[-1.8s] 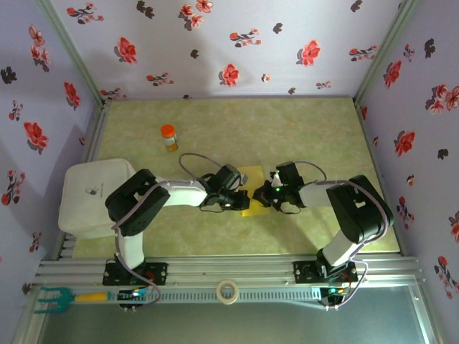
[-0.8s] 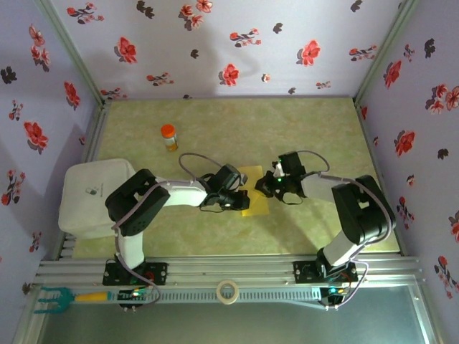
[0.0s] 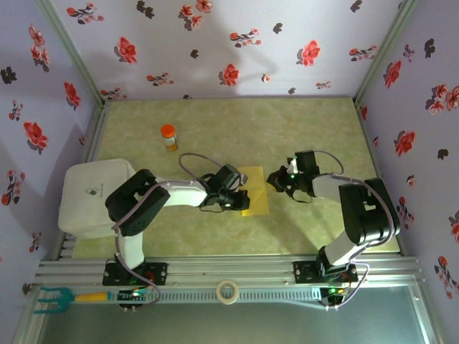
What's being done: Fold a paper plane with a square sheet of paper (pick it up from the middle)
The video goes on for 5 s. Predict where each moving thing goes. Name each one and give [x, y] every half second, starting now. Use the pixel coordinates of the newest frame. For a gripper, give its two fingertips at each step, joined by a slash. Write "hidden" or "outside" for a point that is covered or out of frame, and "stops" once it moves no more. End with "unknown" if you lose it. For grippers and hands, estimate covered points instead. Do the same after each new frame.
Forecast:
robot's left gripper: [248, 206]/[248, 206] [248, 206]/[248, 206] [258, 198]/[258, 198] [252, 206]/[253, 206] [245, 214]/[245, 214] [243, 200]/[244, 200] [248, 189]/[249, 189] [245, 197]/[246, 197] stops
robot's right gripper: [266, 182]/[266, 182] [259, 193]/[259, 193] [259, 193]/[259, 193] [259, 193]/[259, 193] [258, 193]/[259, 193] [258, 191]/[259, 192] [264, 192]/[267, 194] [263, 198]/[268, 203] [261, 203]/[268, 208] [260, 204]/[267, 209] [255, 194]/[262, 201]

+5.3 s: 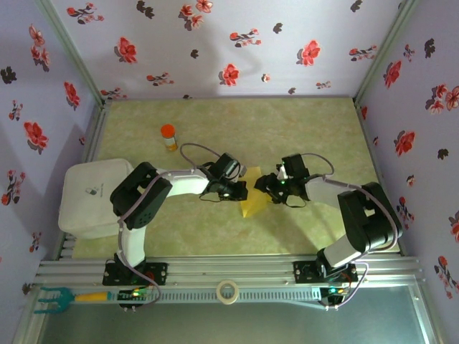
yellow paper sheet: [252, 191] [252, 191] [252, 191] [253, 191] [256, 191] [258, 190] [263, 178] [273, 179] hidden [256, 196] [252, 196]
robot's left gripper: [246, 198]/[246, 198] [246, 198]/[246, 198] [246, 198]/[246, 198] [246, 198]/[246, 198] [241, 194]/[244, 195] [232, 187]/[235, 187] [227, 184]/[231, 184] [219, 180]/[223, 180] [205, 179]/[210, 179] [187, 180]/[192, 178] [189, 185]/[196, 183]
robot's right gripper: [255, 188]/[263, 195] [258, 188]/[262, 192] [259, 188]/[261, 190] [260, 188]/[261, 189] [261, 186]/[262, 187] [267, 187]/[267, 187] [270, 174]/[270, 174] [276, 177]/[277, 177] [282, 173]/[282, 173] [265, 184]/[265, 184] [240, 186]/[251, 186]

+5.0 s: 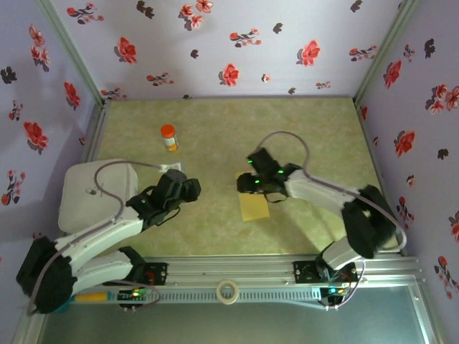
robot's left gripper: [189, 185]/[197, 183] [227, 187]/[234, 185] [233, 194]/[240, 192] [237, 196]/[243, 194] [239, 199]/[244, 197] [239, 200]/[244, 198] [239, 199]/[244, 198] [240, 199]/[243, 198] [241, 198]/[245, 196] [241, 198]/[243, 197] [237, 195]/[238, 195]
robot's right gripper: [241, 186]/[252, 186] [266, 190]/[267, 190] [263, 197]/[264, 197] [264, 198]/[264, 198] [264, 198]/[264, 198] [264, 198]/[264, 198] [263, 198]/[264, 198] [263, 197]/[264, 198] [263, 197]/[264, 198] [263, 197]/[264, 198] [260, 192]/[265, 197]

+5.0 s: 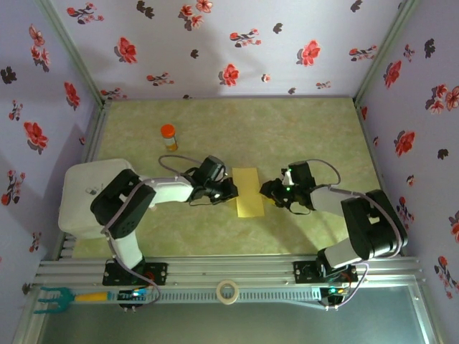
yellow paper sheet: [248, 193] [239, 190] [239, 190] [239, 190] [239, 190] [239, 190] [238, 190] [238, 191] [239, 193] [237, 199] [238, 201]
robot's left gripper: [237, 195]/[238, 195] [230, 192]/[231, 192] [230, 192]/[231, 192] [230, 193]/[231, 192] [231, 192]/[231, 192] [231, 192]/[231, 192] [231, 192]/[231, 192] [223, 191]/[229, 188] [218, 187]/[222, 185] [225, 181]/[228, 180] [236, 183]/[239, 182]
robot's right gripper: [260, 192]/[265, 197] [242, 201]/[252, 198] [232, 223]/[241, 209] [234, 216]/[242, 203] [235, 209]/[240, 203] [237, 209]/[240, 205] [238, 207]/[239, 206] [240, 208]/[240, 207] [237, 207]/[237, 207] [233, 213]/[233, 213] [237, 216]/[237, 216]

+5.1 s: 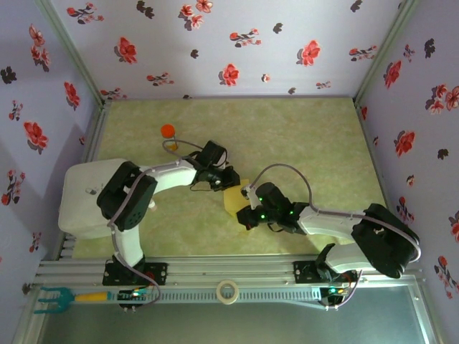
robot's left gripper: [237, 185]/[239, 184] [237, 191]/[239, 190] [237, 191]/[239, 190] [237, 191]/[239, 190] [237, 191]/[239, 190] [237, 191]/[239, 190] [237, 191]/[239, 190] [237, 191]/[239, 190] [237, 191]/[239, 190] [234, 180]/[238, 179] [233, 193]/[233, 193]
robot's right gripper: [237, 215]/[237, 215] [238, 213]/[239, 213] [243, 211]/[244, 211] [247, 210]/[248, 210] [247, 207]/[248, 207] [248, 207]/[248, 207] [249, 207]/[249, 207] [249, 208]/[249, 208] [248, 208]/[249, 208] [248, 207]/[248, 207] [248, 204]/[248, 204]

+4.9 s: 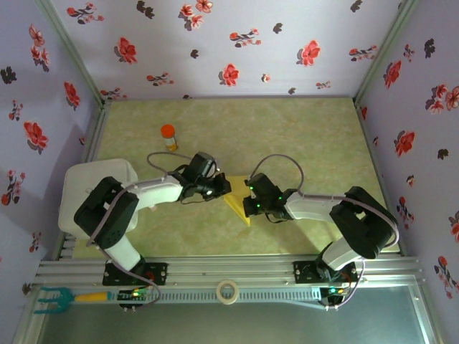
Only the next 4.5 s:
robot's left gripper: [231, 190]/[231, 190] [240, 195]/[240, 195] [238, 198]/[238, 198] [235, 203]/[235, 202] stops
robot's right gripper: [247, 205]/[247, 204] [248, 204]/[248, 204] [248, 204]/[248, 204] [248, 204]/[248, 204] [246, 195]/[255, 195] [239, 211]/[240, 211] [236, 215]/[237, 215] [238, 215]/[238, 215] stops

